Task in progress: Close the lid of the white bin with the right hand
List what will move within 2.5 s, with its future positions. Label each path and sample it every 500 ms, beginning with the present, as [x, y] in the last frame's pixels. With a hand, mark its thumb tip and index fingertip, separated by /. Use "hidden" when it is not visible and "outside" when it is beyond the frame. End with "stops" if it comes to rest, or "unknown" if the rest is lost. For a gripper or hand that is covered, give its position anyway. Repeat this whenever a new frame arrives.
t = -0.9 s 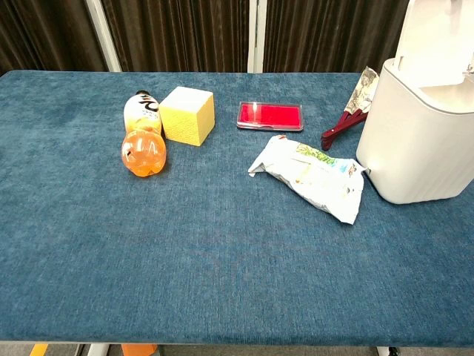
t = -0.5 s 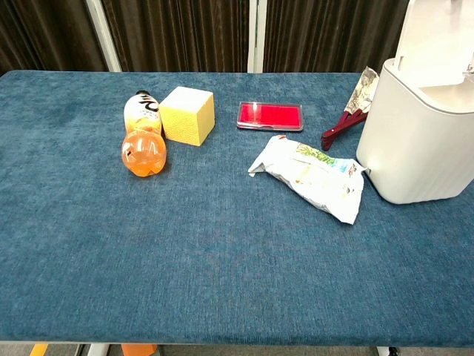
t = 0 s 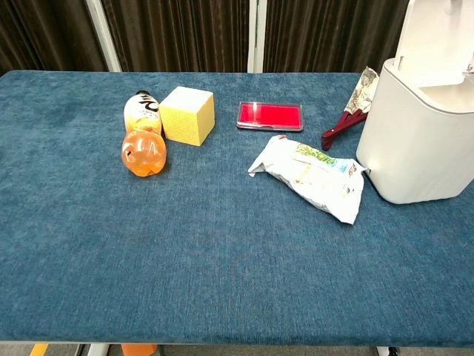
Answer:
white bin lid: [439, 35] [439, 35] [443, 35] [447, 43] [444, 75] [443, 83]
black robot hand: outside outside outside [435, 29]/[452, 21] [450, 78]/[462, 72] [445, 90]/[466, 93]

